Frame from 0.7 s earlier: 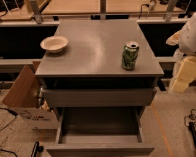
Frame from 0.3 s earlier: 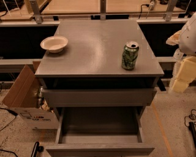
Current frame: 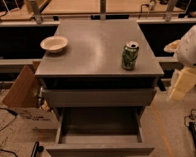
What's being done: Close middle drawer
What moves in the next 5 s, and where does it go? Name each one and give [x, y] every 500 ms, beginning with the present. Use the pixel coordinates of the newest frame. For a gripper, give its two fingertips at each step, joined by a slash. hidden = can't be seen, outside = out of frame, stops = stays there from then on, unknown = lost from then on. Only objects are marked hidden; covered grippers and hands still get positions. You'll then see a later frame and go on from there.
robot gripper: [164, 49]/[169, 101] [157, 73]/[159, 105] [155, 88]/[156, 98] [147, 106]/[147, 111] [144, 112]/[144, 115] [140, 116]/[139, 119] [129, 132]/[129, 136] [127, 139]/[128, 143] [125, 149]/[126, 151] [123, 156]/[124, 156] [122, 156]/[123, 156]

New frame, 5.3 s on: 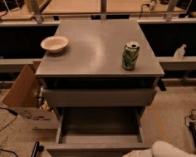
grey drawer: [100, 132] [100, 132] [100, 132] [100, 129] [100, 118] [100, 118] [100, 115] [100, 111] [100, 108] [100, 106] [100, 105]
robot gripper: [121, 156]/[122, 156] [117, 156]/[118, 156] [115, 156]/[116, 156] [114, 153]/[114, 153] [113, 140]/[113, 143] [111, 139]/[111, 142] [110, 135]/[110, 137] [108, 128]/[108, 131] [107, 125]/[107, 127] [105, 122]/[106, 125] [105, 122]/[105, 124]

